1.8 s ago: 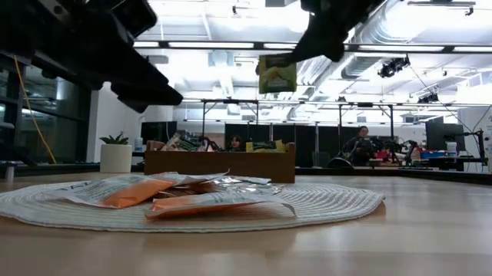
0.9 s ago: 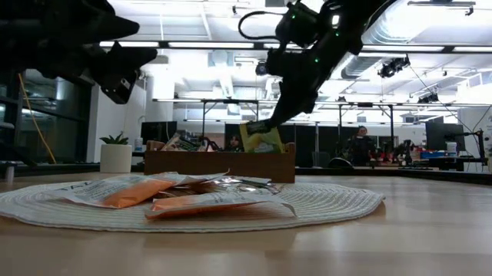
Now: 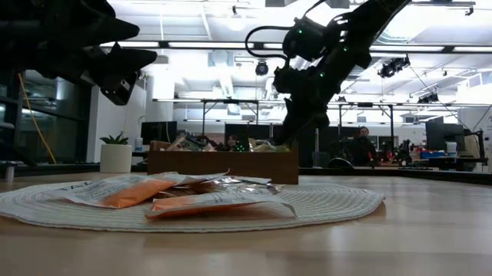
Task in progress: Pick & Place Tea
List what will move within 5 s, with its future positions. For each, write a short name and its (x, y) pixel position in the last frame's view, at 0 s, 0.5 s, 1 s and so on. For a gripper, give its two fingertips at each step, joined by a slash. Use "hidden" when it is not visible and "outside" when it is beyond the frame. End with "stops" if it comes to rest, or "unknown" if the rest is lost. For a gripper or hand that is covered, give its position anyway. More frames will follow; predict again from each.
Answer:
white and orange tea bag: (148, 179) (148, 179) (148, 179) (148, 179) (148, 179) (148, 179) (148, 179) (145, 176) (141, 173) stops
robot's left gripper: (153, 33)/(135, 6) (153, 39)/(136, 13) (152, 44)/(135, 18) (151, 50)/(134, 25) (151, 54)/(135, 30) (146, 65)/(129, 41) (121, 131)/(110, 120) (105, 153)/(105, 153) (99, 171)/(99, 171) (96, 183)/(96, 183) (93, 185)/(93, 185)
robot's right gripper: (278, 143)/(278, 143) (278, 143)/(278, 143) (278, 137)/(278, 137) (277, 134)/(277, 134) (278, 136)/(280, 137) (257, 109)/(266, 118) (218, 55)/(229, 74) (192, 90)/(206, 112) (171, 115)/(191, 136) (172, 81)/(196, 105) (149, 106)/(180, 134)

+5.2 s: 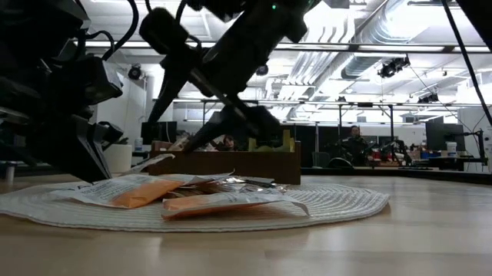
white and orange tea bag: (141, 168) (141, 167) (139, 167) (133, 167) (128, 166) (149, 151) (182, 120) (215, 85) (224, 93) (224, 126) (226, 142)
robot's left gripper: (92, 186)/(92, 186) (92, 187)/(92, 187) (91, 187)/(91, 187) (91, 187)/(91, 187) (88, 167)/(80, 166) (91, 124)/(69, 115) (104, 101)/(90, 93) (106, 91)/(94, 83) stops
robot's right gripper: (147, 127)/(179, 152) (144, 138)/(170, 158) (152, 145)/(166, 156) (158, 150)/(159, 150) (157, 149)/(157, 149) (158, 140)/(158, 140) (198, 79)/(198, 79) (234, 63)/(234, 63) (243, 82)/(243, 82) (236, 117)/(236, 117) (243, 124)/(243, 124)

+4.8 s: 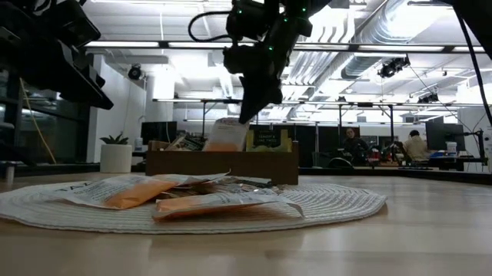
white and orange tea bag: (225, 140) (227, 146) (228, 150) (229, 153) (230, 155) (231, 156) (231, 156) (231, 156) hidden hidden hidden
white and orange tea bag: (114, 192) (114, 192) (114, 192) (114, 192) (114, 192) (114, 192) (114, 192) (109, 192) (98, 193) (87, 194) (78, 193)
white woven placemat: (190, 204) (190, 204) (190, 204) (190, 204) (190, 204) (190, 204) (190, 204) (189, 204) (186, 204) (183, 205) (178, 204)
robot's left gripper: (108, 89)/(97, 81) (107, 89)/(96, 81) (106, 90)/(96, 81) (103, 90)/(92, 80) (80, 96)/(63, 83) (61, 116)/(36, 100) (59, 130)/(30, 114) (57, 128)/(26, 110) (57, 148)/(27, 132) (51, 152)/(25, 131) (41, 163)/(31, 137)
robot's right gripper: (241, 123)/(241, 123) (242, 123)/(242, 123) (240, 134)/(240, 134) (236, 121)/(241, 128) (229, 74)/(235, 88) (177, 40)/(178, 43) (130, 116)/(130, 116) (138, 163)/(138, 163) (156, 189)/(156, 189) (150, 218)/(150, 218) (143, 214)/(143, 214)

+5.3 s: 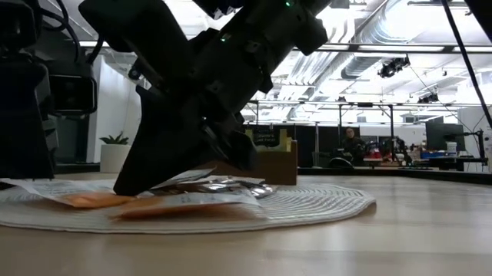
white and orange tea bag: (74, 192) (71, 190) (72, 192) (81, 191) (88, 191) (83, 191) (79, 182) (87, 165) (102, 148) (146, 133) (189, 119)
robot's left gripper: (26, 164)/(20, 135) (24, 173)/(19, 146) (25, 189)/(20, 167) (3, 204)/outside (39, 177)/(33, 156) (13, 166)/(11, 161) (5, 162)/(5, 161) (16, 158)/(16, 158) (59, 111)/(59, 111) (126, 62)/(126, 62) (166, 81)/(166, 81)
robot's right gripper: (135, 208)/(135, 208) (120, 195)/(120, 195) (134, 205)/(134, 205) (141, 208)/(141, 208) (140, 208)/(140, 208) (138, 208)/(138, 208) (121, 197)/(121, 197) (131, 123)/(131, 123) (224, 105)/(224, 105) (296, 132)/(296, 132) (329, 106)/(329, 106)

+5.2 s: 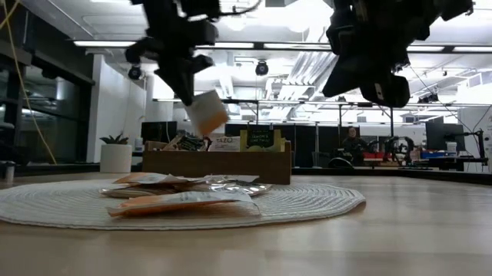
white and orange tea bag: (207, 113) (217, 130) (220, 146) (222, 148) (223, 152) stops
robot's left gripper: (188, 92)/(188, 92) (204, 114)/(204, 114) (206, 120)/(206, 120) (211, 120)/(207, 120) (201, 105)/(191, 103) (203, 58)/(203, 57) (196, 121)/(196, 121) (198, 146)/(198, 146) (197, 165)/(197, 165) (186, 189)/(186, 189) (183, 192)/(183, 192)
robot's right gripper: (325, 95)/(325, 95) (323, 95)/(323, 95) (322, 96)/(322, 96) (323, 96)/(323, 96) (306, 74)/(306, 74) (311, 66)/(311, 66) (294, 88)/(294, 88) (251, 92)/(251, 92) (249, 128)/(250, 128) (253, 142)/(261, 148) (239, 152)/(264, 169)

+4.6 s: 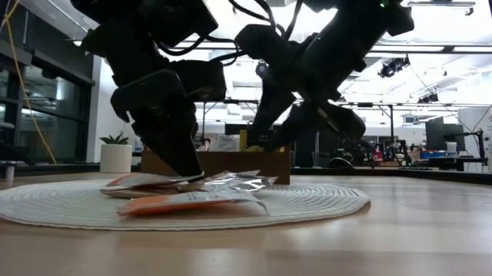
white and orange tea bag: (231, 178) (231, 178) (233, 178) (231, 178) (230, 180) (235, 165) (240, 142) (239, 93) (218, 69) (210, 120) (213, 144)
white woven placemat: (173, 202) (173, 202) (171, 206) (165, 209) (165, 209) (148, 207) (135, 205) stops
robot's left gripper: (185, 189)/(185, 189) (185, 192)/(185, 192) (183, 192)/(183, 192) (178, 194)/(178, 194) (179, 194)/(178, 194) (166, 173)/(161, 173) (164, 166)/(157, 165) (182, 77)/(177, 74) (165, 34)/(159, 30) (155, 24)/(150, 17) (148, 25)/(143, 18)
robot's right gripper: (250, 142)/(264, 151) (240, 152)/(265, 169) (252, 165)/(278, 179) (236, 175)/(260, 191) (250, 186)/(251, 187) (256, 170)/(256, 170) (260, 116)/(260, 116) (257, 76)/(257, 76) (234, 49)/(234, 49) (223, 105)/(223, 105) (225, 123)/(225, 123)

